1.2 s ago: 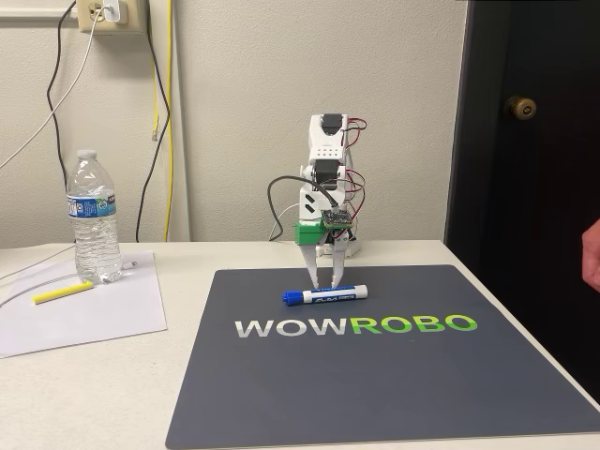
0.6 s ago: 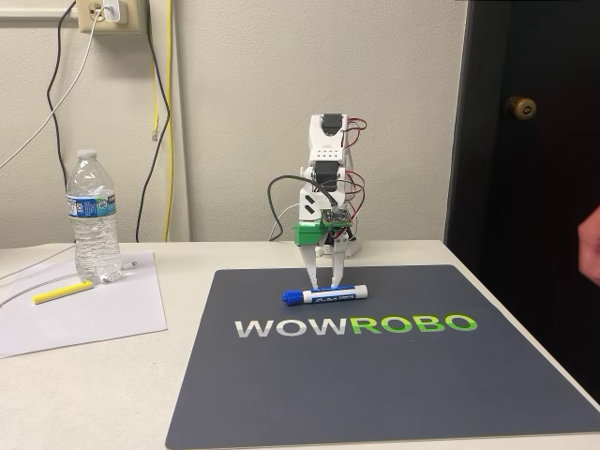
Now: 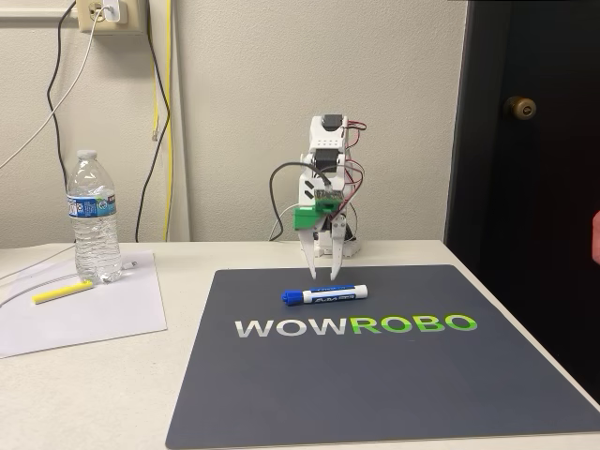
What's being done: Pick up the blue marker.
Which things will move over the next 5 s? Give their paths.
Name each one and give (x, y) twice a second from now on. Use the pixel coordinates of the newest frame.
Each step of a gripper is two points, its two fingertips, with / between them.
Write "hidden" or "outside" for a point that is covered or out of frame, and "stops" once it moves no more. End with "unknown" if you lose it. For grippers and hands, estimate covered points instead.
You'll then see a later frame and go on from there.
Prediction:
white robot gripper: (314, 278)/(333, 279) (313, 268)/(331, 268) (316, 259)/(331, 261) (321, 260)/(338, 262) (318, 264)/(343, 265) (317, 269)/(346, 271) (321, 280)/(343, 288) (325, 291)/(340, 305) (329, 293)/(340, 305) (329, 293)/(337, 301) (328, 292)/(335, 301)

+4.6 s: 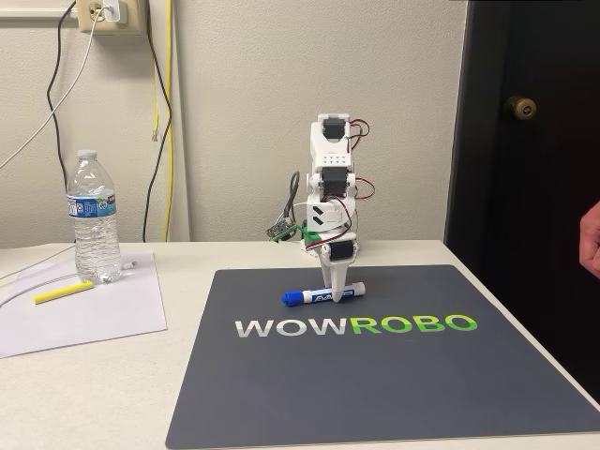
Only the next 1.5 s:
blue and white marker: (323, 294) (322, 293) (334, 249) (357, 191)
white robot gripper: (329, 292)/(337, 301) (327, 292)/(335, 301) (340, 249)/(348, 257) (363, 196)/(371, 195)

